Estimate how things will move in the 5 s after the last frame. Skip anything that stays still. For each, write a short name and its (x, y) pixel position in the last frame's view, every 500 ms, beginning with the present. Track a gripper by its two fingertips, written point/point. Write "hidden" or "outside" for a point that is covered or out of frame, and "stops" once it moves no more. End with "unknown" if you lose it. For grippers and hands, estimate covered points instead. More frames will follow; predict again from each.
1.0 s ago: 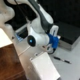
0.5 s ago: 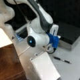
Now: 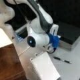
black jewelry box lid with gray lining: (65, 31) (65, 30) (66, 28) (66, 26) (67, 24) (68, 22) (69, 20) (71, 19) (72, 17) (73, 16) (74, 16)
gripper: (57, 37)/(57, 36) (57, 34)/(57, 33) (58, 30)/(58, 30) (59, 26)/(59, 26) (61, 23)/(61, 22) (63, 19)/(63, 18) (65, 15)/(65, 15) (66, 12)/(66, 12) (69, 9)/(69, 8) (71, 8)/(71, 7) (70, 14)/(71, 5)

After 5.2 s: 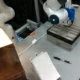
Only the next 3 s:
gripper: (70, 14)/(71, 4) (68, 15)/(70, 5) (63, 15)/(66, 4) (57, 16)/(62, 7) (53, 19)/(58, 12) (47, 27)/(53, 21) (44, 31)/(51, 24)

